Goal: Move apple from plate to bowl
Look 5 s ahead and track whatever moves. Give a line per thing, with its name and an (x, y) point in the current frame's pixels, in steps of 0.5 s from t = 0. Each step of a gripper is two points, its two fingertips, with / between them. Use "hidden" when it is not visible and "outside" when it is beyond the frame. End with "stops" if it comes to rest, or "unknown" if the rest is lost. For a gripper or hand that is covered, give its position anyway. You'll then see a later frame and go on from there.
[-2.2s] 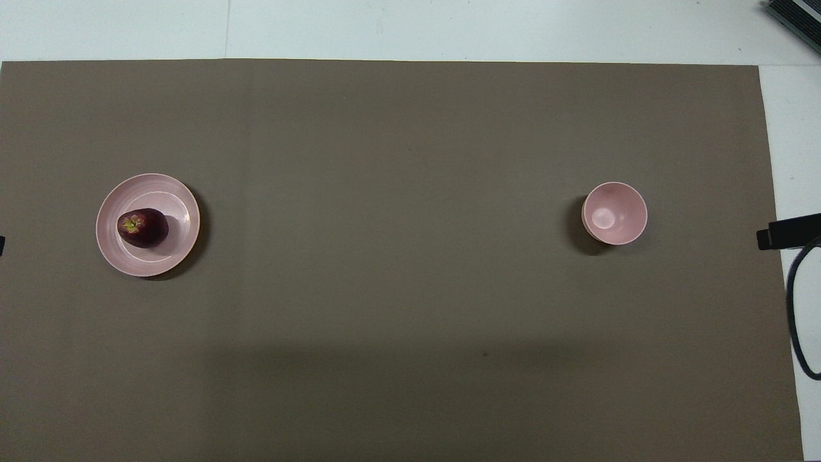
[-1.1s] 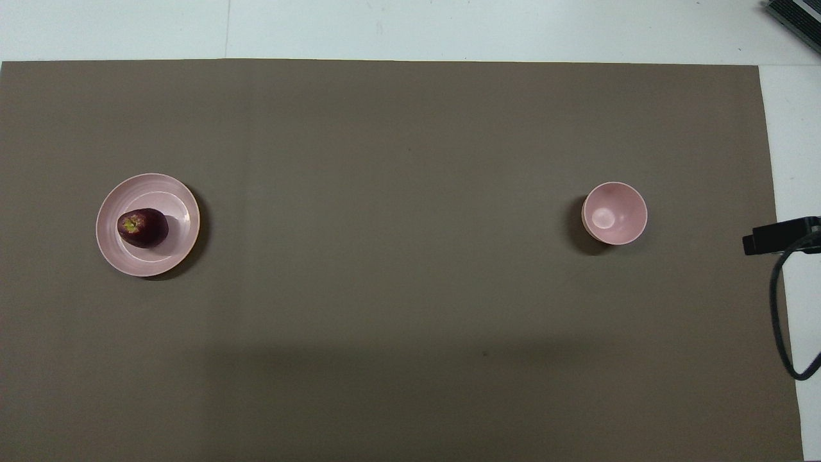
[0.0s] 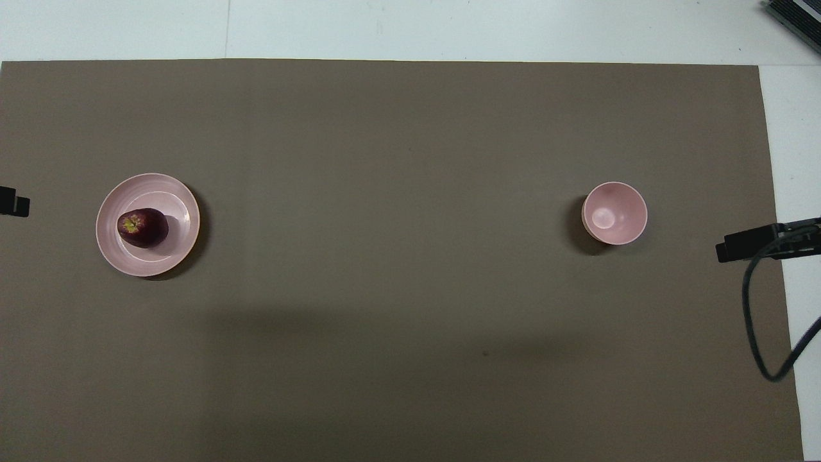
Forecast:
dark red apple: (142, 227) (142, 227) (142, 227) (142, 227) (142, 227) (141, 228) (139, 227) (177, 223) (269, 213) (374, 200) (445, 197)
robot's left gripper: (19, 207)/outside (56, 211)/outside (90, 208)/(28, 208) (122, 201)/(67, 201) (146, 216)/(96, 216) (156, 218)/(108, 218) (152, 220)/(118, 220) (171, 209)/(136, 209) (289, 209)/(255, 215) (386, 184)/(353, 198) (459, 181)/(423, 193)
robot's right gripper: (792, 248)/(723, 252) (761, 240)/(694, 247) (714, 235)/(652, 243) (671, 227)/(615, 234) (640, 228)/(586, 232) (628, 234)/(575, 238) (619, 240)/(566, 245) (599, 241)/(551, 242) (587, 229)/(551, 217) (566, 224)/(545, 204) (562, 233)/(555, 205)

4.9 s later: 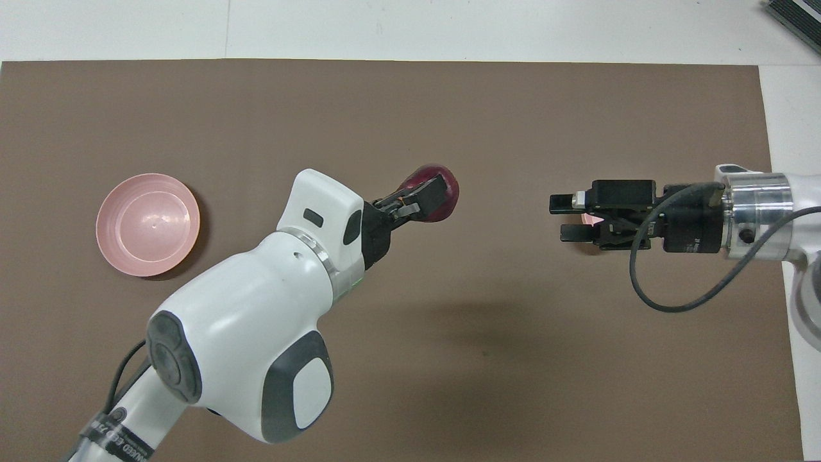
dark red apple: (428, 194) (487, 209) (511, 221) (514, 224) (514, 226) (512, 226) (513, 226) (523, 225) (557, 222) (603, 214) (631, 205)
robot's left gripper: (442, 180)/(407, 192) (510, 201)/(469, 207) (531, 218)/(488, 220) (531, 220)/(488, 222) (532, 221)/(489, 223) (529, 219)/(486, 222) (527, 219)/(485, 223) (538, 237)/(483, 242) (532, 258)/(472, 264) (434, 222)/(381, 236) (327, 216)/(271, 218)
robot's right gripper: (560, 231)/(551, 205) (576, 230)/(575, 189) (579, 226)/(581, 172) (558, 232)/(556, 180) (536, 237)/(530, 186) (523, 233)/(514, 192) (521, 232)/(512, 195) (523, 232)/(514, 196) (567, 227)/(560, 190) (614, 218)/(600, 189) (653, 183)/(623, 170)

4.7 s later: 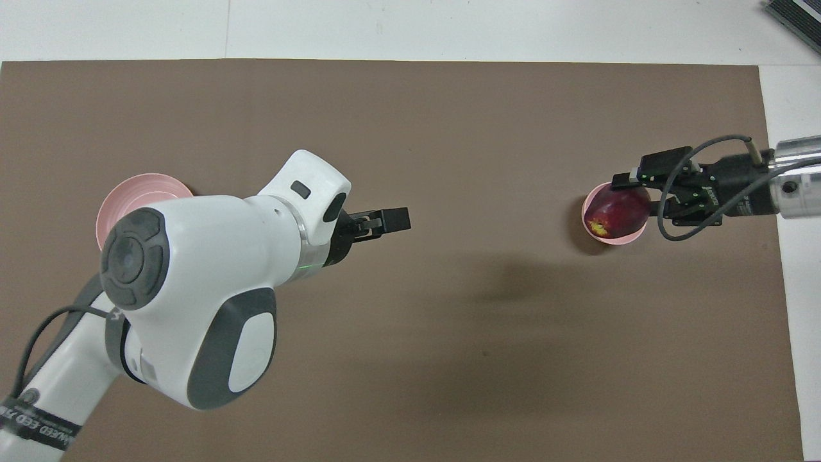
dark red apple: (617, 212) (638, 202) (631, 208) (623, 214) stops
robot's left gripper: (402, 218)/(349, 230) (298, 212)/(241, 209) (184, 193)/(117, 175) (73, 184)/outside (60, 205)/outside (66, 222)/outside (56, 219)/outside (56, 217)/outside (55, 217)/outside stops
robot's right gripper: (633, 209)/(614, 183) (663, 185)/(630, 177) (642, 197)/(609, 195) (640, 203)/(608, 202) (637, 203)/(603, 202) (652, 190)/(608, 188) (715, 189)/(660, 186) (810, 219)/(739, 214) outside/(772, 237) outside/(769, 239) outside/(766, 241)

